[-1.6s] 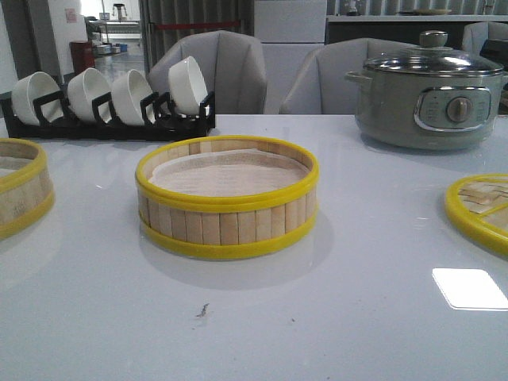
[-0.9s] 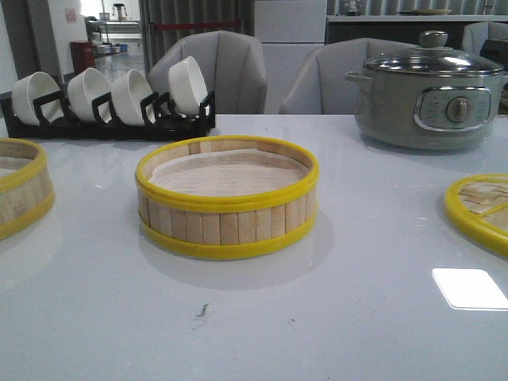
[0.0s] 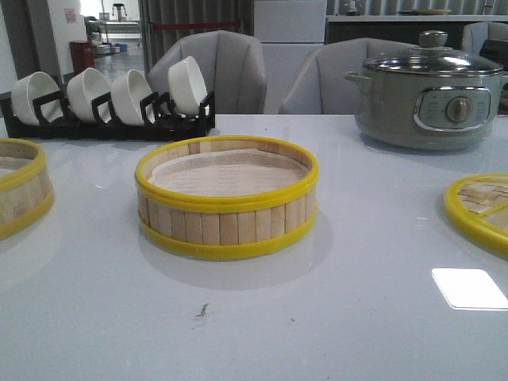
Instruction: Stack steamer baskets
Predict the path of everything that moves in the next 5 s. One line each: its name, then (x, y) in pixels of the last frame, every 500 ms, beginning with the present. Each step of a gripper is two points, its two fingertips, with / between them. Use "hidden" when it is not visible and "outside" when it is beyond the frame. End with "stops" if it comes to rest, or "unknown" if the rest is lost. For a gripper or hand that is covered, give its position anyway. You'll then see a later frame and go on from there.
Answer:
robot's left gripper: outside outside outside outside outside outside outside outside outside outside outside/(10, 136)

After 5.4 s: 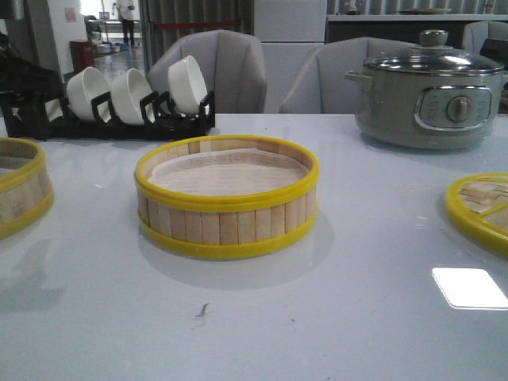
bamboo steamer basket with yellow rims: (19, 187) (19, 187) (18, 187) (38, 109) (151, 90) (201, 125) (220, 148) (222, 148) stops
robot's left gripper: (2, 155)/(44, 159) (21, 202)/(60, 205) (37, 206)/(49, 206) (87, 111)/(98, 112) (232, 81)/(243, 82) (293, 142)/(305, 145) (310, 155)/(321, 158) (309, 159)/(320, 162) (295, 156)/(321, 164) (304, 95)/(331, 100) outside

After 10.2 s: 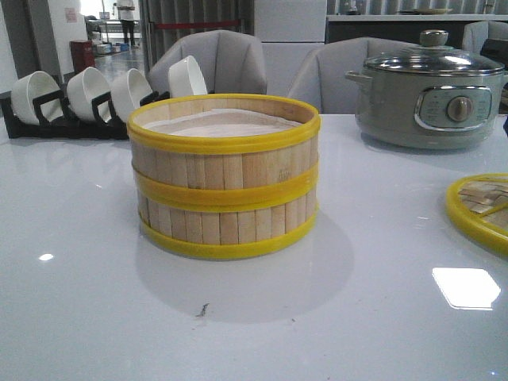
woven steamer lid with yellow rim: (486, 213) (486, 213) (484, 199) (476, 169) (423, 74) (288, 79) (225, 95) (225, 105) (225, 109) (224, 112) (224, 113)
robot's right gripper: outside outside outside outside (468, 1)/(490, 2) outside (247, 43)/(267, 43) (247, 51)/(266, 51) (246, 56)/(265, 55) (244, 61)/(263, 60) (237, 58)/(263, 57)

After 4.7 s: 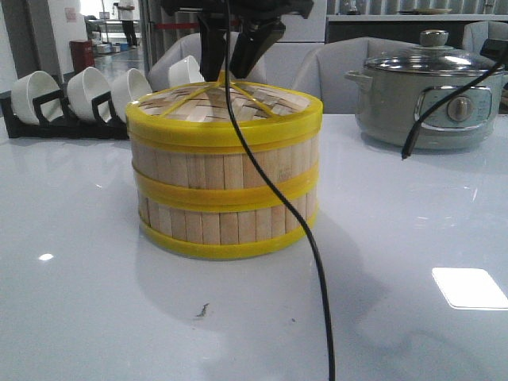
robot's right gripper: (239, 59)/(264, 58) (236, 27)/(263, 27) outside outside outside stops

